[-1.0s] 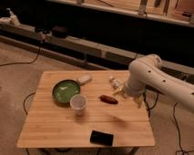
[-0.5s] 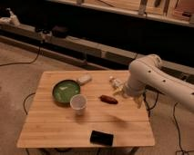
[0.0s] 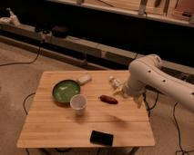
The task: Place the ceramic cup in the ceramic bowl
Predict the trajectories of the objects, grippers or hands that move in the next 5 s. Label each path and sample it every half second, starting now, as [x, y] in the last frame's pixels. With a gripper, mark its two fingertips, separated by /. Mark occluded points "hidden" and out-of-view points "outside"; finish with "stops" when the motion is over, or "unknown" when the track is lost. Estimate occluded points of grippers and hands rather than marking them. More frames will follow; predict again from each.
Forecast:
white ceramic cup: [79, 104] [79, 104] [79, 104] [79, 104] [79, 104] [79, 104] [79, 104] [79, 104] [79, 104] [81, 99] [84, 90]
robot's right gripper: [137, 108]/[115, 97] [137, 108]/[115, 97] [137, 108]/[115, 97] [127, 102]/[106, 95] [114, 103]/[93, 103] [108, 102]/[88, 101] [102, 100]/[83, 99] [97, 101]/[79, 102] [92, 105]/[80, 106] [88, 101]/[87, 101] [94, 92]/[93, 92]

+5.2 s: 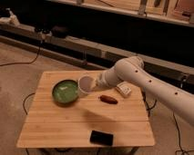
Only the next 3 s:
white ceramic cup: [85, 86] [79, 79] [72, 78] [69, 82] [67, 87] [66, 89] [66, 89]
robot's right gripper: [94, 90]/[93, 90] [87, 83]/[86, 82] [79, 83]/[78, 82] [79, 86]/[72, 84] [84, 89]/[66, 88] [82, 88]/[64, 86] [86, 83]/[67, 82]

